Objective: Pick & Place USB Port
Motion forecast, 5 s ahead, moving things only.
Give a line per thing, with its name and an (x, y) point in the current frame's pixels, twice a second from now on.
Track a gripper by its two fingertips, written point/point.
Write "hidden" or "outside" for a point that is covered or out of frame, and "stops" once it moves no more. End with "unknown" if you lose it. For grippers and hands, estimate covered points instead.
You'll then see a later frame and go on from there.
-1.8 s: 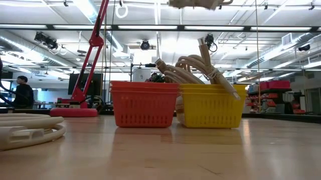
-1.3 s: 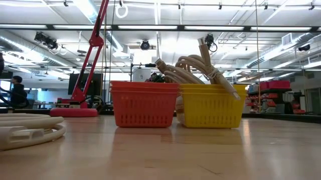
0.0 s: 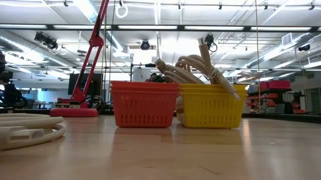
white coiled USB cable: hidden hidden hidden hidden hidden hidden hidden hidden (183, 6) (191, 15) (193, 44)
robot's left gripper: outside outside outside outside outside outside outside outside outside (188, 1)/outside (192, 38)/(193, 36)

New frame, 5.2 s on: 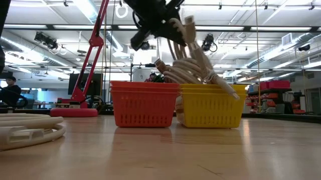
white coiled USB cable: (191, 49) (209, 60) (209, 61) stops
robot's left gripper: (186, 45)/(187, 44) (200, 59)/(201, 58) (197, 63)/(202, 58) (196, 65)/(202, 58) (191, 68)/(204, 53) (177, 59)/(190, 46) (134, 37)/(146, 26) (111, 30)/(121, 20) (35, 64)/(28, 48) outside outside

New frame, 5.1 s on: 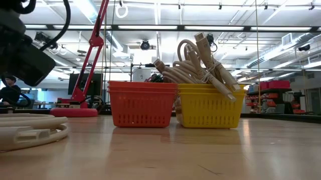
white coiled USB cable: (29, 132) (36, 126) (55, 36) hidden hidden hidden hidden hidden hidden (194, 4) (216, 23)
robot's left gripper: outside outside (33, 52)/(35, 49) outside outside outside outside outside outside outside outside
robot's right gripper: outside outside outside outside outside outside outside outside outside outside (225, 5)/(225, 5)

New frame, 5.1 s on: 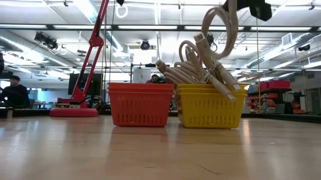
white coiled USB cable: (221, 27) (209, 42) (213, 57) (215, 59) (213, 60) stops
robot's left gripper: outside outside outside outside outside outside outside outside outside (81, 8)/(82, 2) (87, 41)/(87, 36)
robot's right gripper: (223, 10)/(223, 11) (207, 28)/(207, 28) (206, 43)/(206, 44) (210, 48)/(210, 49) (202, 44)/(207, 51) (200, 45)/(204, 52) (199, 31)/(203, 39) (204, 7)/(207, 17) outside outside outside/(273, 7)

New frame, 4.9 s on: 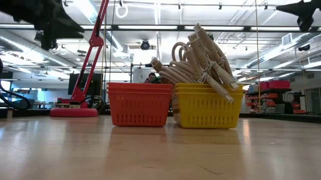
robot's left gripper: (84, 36)/(85, 30) (92, 46)/(92, 42) (94, 46)/(95, 43) (97, 55)/(97, 52) (94, 68)/(95, 65) (90, 79)/(90, 77) (87, 82)/(87, 80) (90, 77)/(89, 76) (89, 52)/(88, 50) (88, 46)/(87, 44) (88, 46)/(87, 44)
robot's right gripper: outside/(277, 7) (261, 11)/(259, 21) (252, 25)/(250, 35) (252, 26)/(250, 37) (249, 45)/(248, 55) (263, 68)/(258, 78) (269, 102)/(264, 107) (266, 90)/(261, 96) (267, 31)/(259, 41) (267, 17)/(258, 27) (267, 17)/(258, 28)

